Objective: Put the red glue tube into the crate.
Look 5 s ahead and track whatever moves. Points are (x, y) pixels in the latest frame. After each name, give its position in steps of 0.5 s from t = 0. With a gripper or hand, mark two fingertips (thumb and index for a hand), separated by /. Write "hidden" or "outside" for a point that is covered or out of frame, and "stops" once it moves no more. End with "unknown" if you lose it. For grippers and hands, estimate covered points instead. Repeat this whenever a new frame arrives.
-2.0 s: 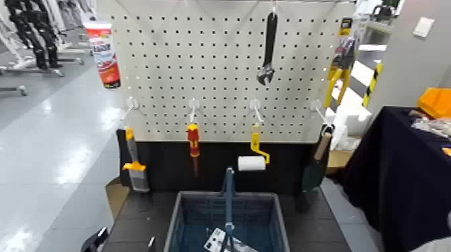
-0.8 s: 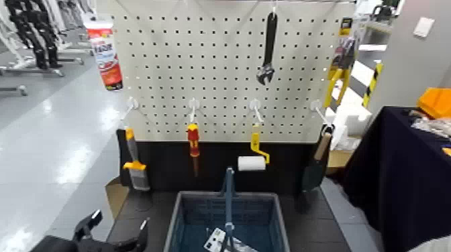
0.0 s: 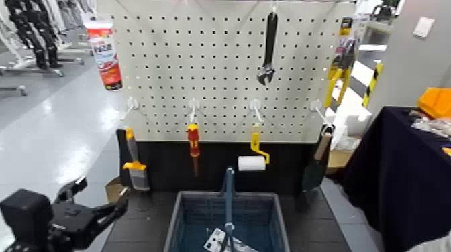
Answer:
robot's left gripper: (83, 185)/(124, 195) (69, 160)/(111, 171) (58, 138)/(99, 149) (53, 115)/(90, 126) (62, 98)/(92, 110) (76, 87)/(99, 100) (88, 76)/(107, 90) (97, 71)/(113, 86) (101, 68)/(114, 79) (112, 69)/(115, 72) (112, 68)/(114, 69)

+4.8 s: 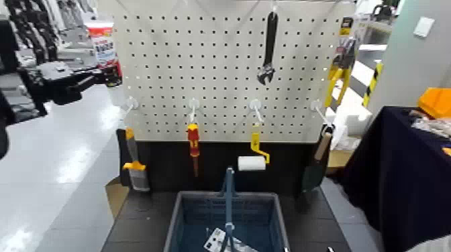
red and white glue tube: (107, 58) (106, 56) (108, 34) (118, 38) (131, 43) (163, 69) (184, 103) (196, 139) (200, 173) (199, 194) (199, 200)
robot's left gripper: (113, 68)/(115, 70) (112, 66)/(114, 67) (113, 45)/(115, 47) (120, 44)/(122, 46) (137, 54)/(139, 56) (168, 78)/(169, 80) (192, 114)/(193, 115) (201, 147)/(203, 149) (203, 179)/(205, 181) (201, 199)/(203, 200) (201, 206)/(203, 207)

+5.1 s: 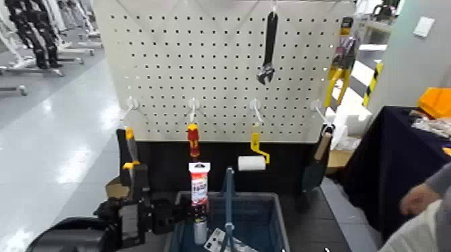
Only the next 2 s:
red and white glue tube: (199, 201) (209, 218) (230, 239) (248, 248) (249, 247)
human hand: (413, 214)/(404, 213) (395, 208)/(384, 208) (392, 208)/(381, 208) (403, 223)/(392, 225) (345, 221)/(334, 223)
robot's left gripper: (202, 206)/(203, 207) (202, 207)/(204, 208) (194, 202)/(205, 211) (186, 194)/(202, 209) (166, 179)/(194, 199)

